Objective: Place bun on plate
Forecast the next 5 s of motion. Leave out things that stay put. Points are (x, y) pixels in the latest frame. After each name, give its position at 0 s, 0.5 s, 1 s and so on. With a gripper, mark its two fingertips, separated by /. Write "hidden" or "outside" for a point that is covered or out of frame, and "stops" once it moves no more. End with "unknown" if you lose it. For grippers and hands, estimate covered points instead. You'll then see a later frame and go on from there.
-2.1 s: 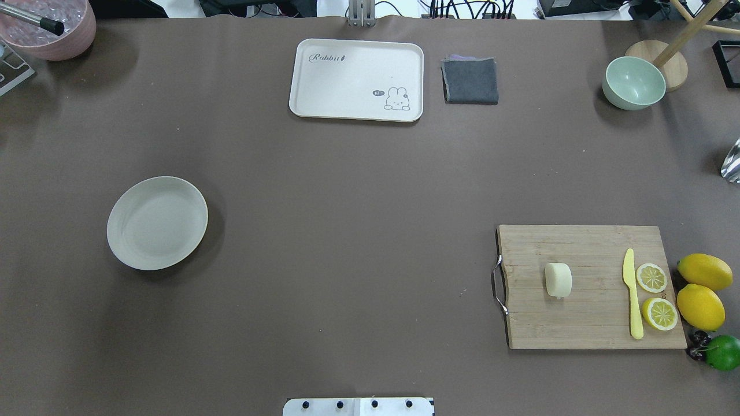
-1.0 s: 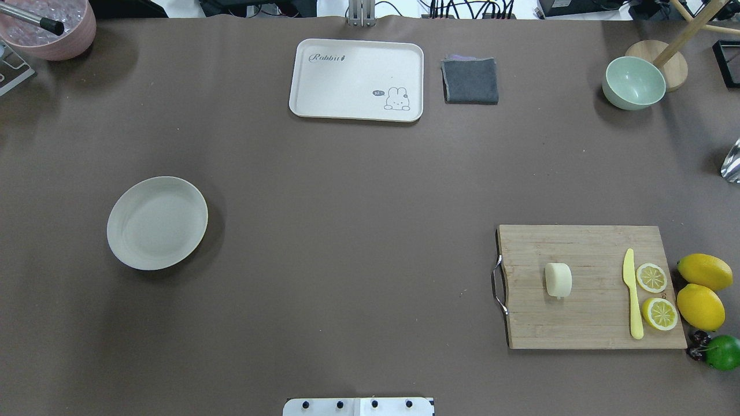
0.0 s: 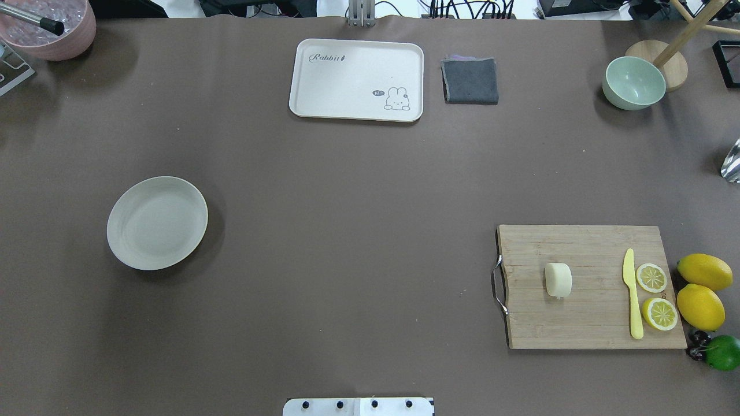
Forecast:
round cream plate: (157, 223) (157, 223) (157, 223) (157, 223) (158, 223) (158, 223) (171, 216) (193, 207) (261, 209) (329, 211) (344, 221)
robot's left gripper: outside outside (16, 159)/(55, 163) (86, 190)/(119, 191) (112, 204)/(139, 205) (114, 214)/(123, 215) (116, 217)/(118, 217) (151, 198)/(152, 198) (221, 186)/(222, 186) (279, 206)/(281, 206) (304, 234)/(305, 234)
robot's right gripper: outside outside (696, 185)/outside (680, 188)/(726, 192) stops

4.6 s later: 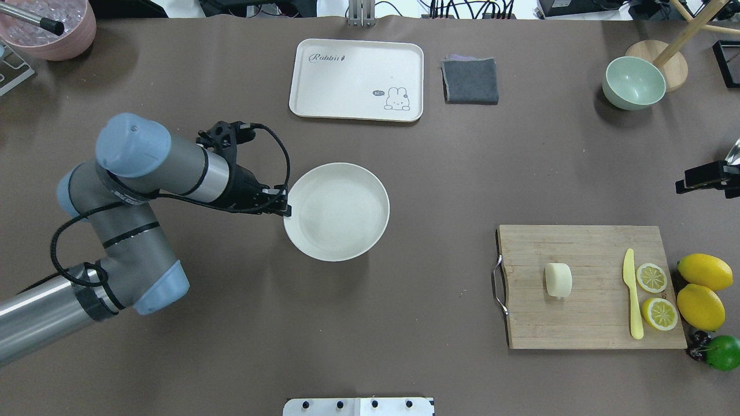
round cream plate: (336, 211) (344, 222) (352, 232) (358, 240) stops
white steamed bun: (558, 280) (558, 280) (558, 280) (558, 280) (558, 280) (558, 280) (558, 280) (558, 280) (557, 279) (550, 276) (525, 265)
robot's left gripper: (285, 211)/(286, 211) (304, 235)/(306, 235) (308, 234)/(317, 234) (261, 196)/(298, 191) (152, 138)/(193, 140) outside/(16, 108) outside outside stops
robot's right gripper: (679, 188)/(725, 192) (679, 188)/(725, 192) (679, 188)/(725, 192) (656, 182)/(701, 189) (606, 199)/(652, 208) (580, 229)/(628, 239) (560, 262)/(609, 269) (534, 281)/(580, 282) (530, 282)/(573, 280) (539, 280)/(556, 279) (539, 270)/(547, 270)

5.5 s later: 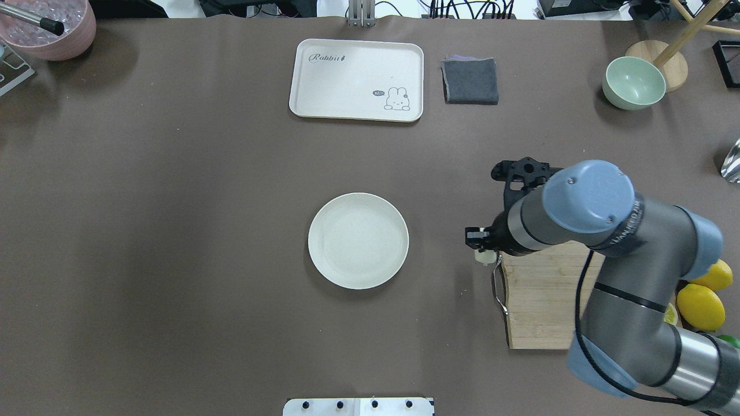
white steamed bun: (487, 248) (395, 225) (364, 236) (341, 250) stops
robot's right gripper: (482, 247)/(491, 248) (387, 222)/(398, 224) (341, 238)/(370, 242) (334, 229)/(379, 235) (368, 186)/(413, 193) (449, 137)/(495, 141) (571, 106)/(617, 102) (694, 83)/outside outside outside outside

